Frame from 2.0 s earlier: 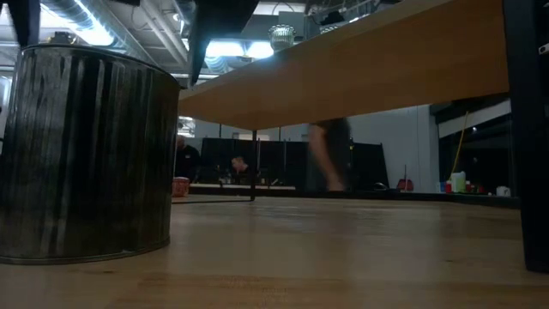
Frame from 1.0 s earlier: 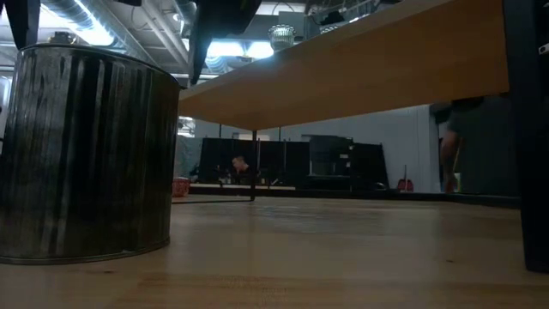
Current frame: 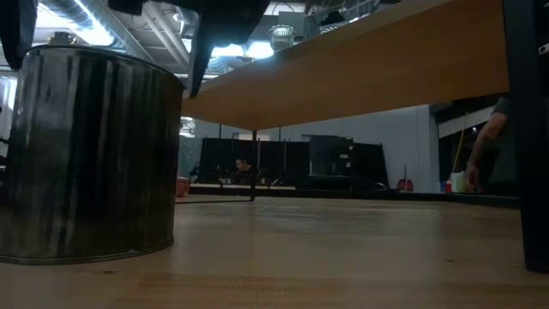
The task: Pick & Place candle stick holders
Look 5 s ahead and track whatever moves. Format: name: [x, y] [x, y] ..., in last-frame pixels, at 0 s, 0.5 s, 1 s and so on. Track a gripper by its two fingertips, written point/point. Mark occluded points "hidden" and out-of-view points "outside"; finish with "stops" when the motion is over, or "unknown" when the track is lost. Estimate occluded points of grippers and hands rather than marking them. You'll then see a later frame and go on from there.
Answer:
large metal candle tin with red label: [92, 154] [94, 154] [95, 154] [97, 154] [129, 114] [151, 64] [201, 21] [267, 3] [307, 0] [324, 0] [333, 0]
black robot gripper: [15, 70]/[193, 98] [13, 94]/[193, 118] [15, 96]/[190, 119] [19, 97]/[189, 119] [60, 64]/[204, 90] [89, 11]/[221, 44] outside outside outside outside outside

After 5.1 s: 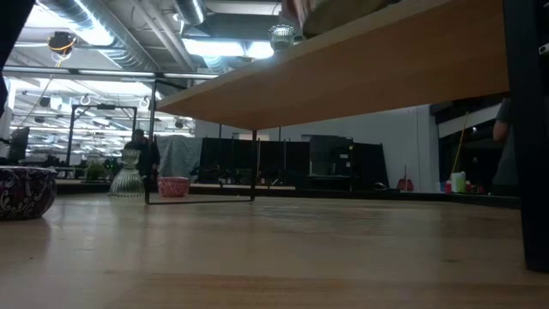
large metal candle tin with red label: [335, 0] [326, 5] [328, 5] [326, 6] [319, 8] stops
black robot gripper: outside outside outside outside outside outside outside [257, 5]/[322, 0] outside [202, 28]/[209, 27] [228, 45]/[232, 39]

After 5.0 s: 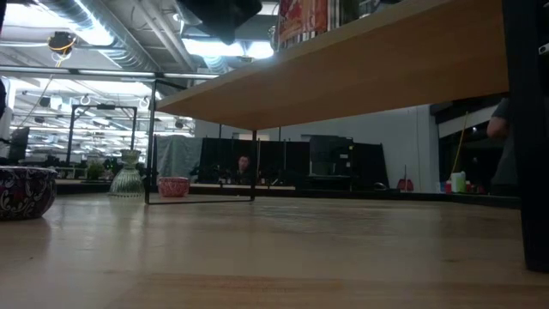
large metal candle tin with red label: [319, 8] [319, 8] [319, 8] [322, 7] [331, 5] [356, 2] [369, 0] [380, 0] [392, 0] [398, 0] [398, 0]
black robot gripper: [228, 45]/[232, 39] [260, 37]/[256, 31] [278, 32]/[272, 26] [287, 29]/[281, 24] [297, 23]/[289, 20] [319, 14]/[311, 12] [332, 9]/[324, 8] [346, 8]/[337, 8] [357, 4]/[348, 4] [359, 0]/[350, 0] outside

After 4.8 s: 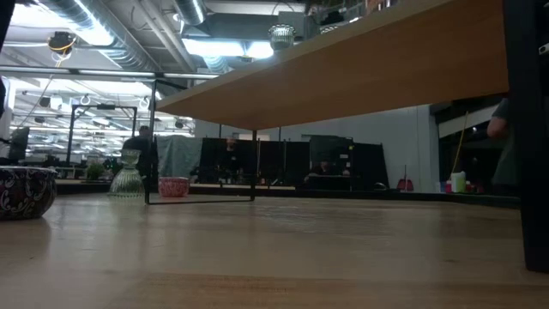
black robot gripper: outside outside [249, 0]/[253, 0] [174, 0]/[199, 0] [94, 30]/[139, 34] [54, 44]/[114, 56] [20, 51]/[96, 73] [0, 73]/[80, 96] [0, 116]/[67, 131] [0, 136]/[62, 147] [0, 159]/[57, 167]

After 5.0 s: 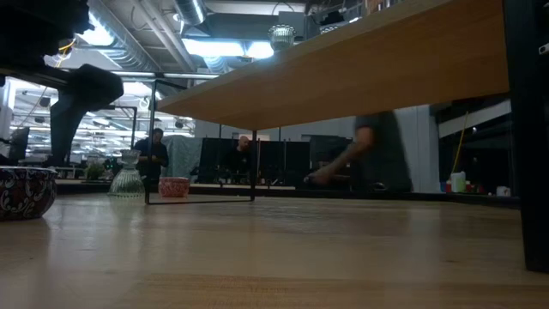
dark purple patterned candle tin: [14, 193] [13, 193] [13, 193] [12, 193] [12, 193] [12, 193] [33, 151] [66, 99] [114, 56] [158, 58] [189, 72]
black robot gripper: [0, 159]/[57, 167] [0, 166]/[57, 172] [0, 173]/[57, 178] [0, 179]/[57, 183] [0, 181]/[57, 185] [0, 181]/[56, 185] [5, 138]/[77, 149] [31, 82]/[106, 101] [89, 36]/[143, 58] [145, 42]/[174, 56] [180, 60]/[200, 67]

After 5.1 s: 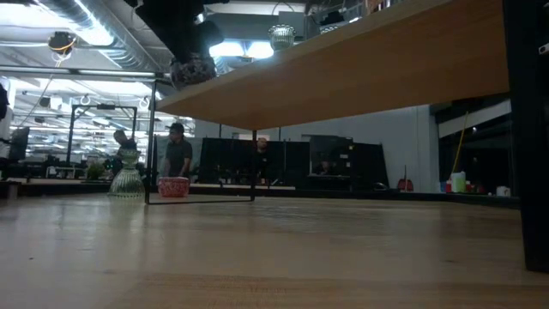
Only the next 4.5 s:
dark purple patterned candle tin: [194, 74] [209, 74] [211, 74] [212, 79] [212, 84] [213, 87] hidden hidden hidden hidden
black robot gripper: [184, 63]/[205, 69] [197, 67]/[218, 70] [197, 68]/[220, 69] [200, 73]/[221, 74] [203, 78]/[222, 80] [205, 82]/[223, 84] [207, 84]/[224, 85] [211, 78]/[230, 79] [202, 71]/[223, 74] [184, 65]/[207, 74]

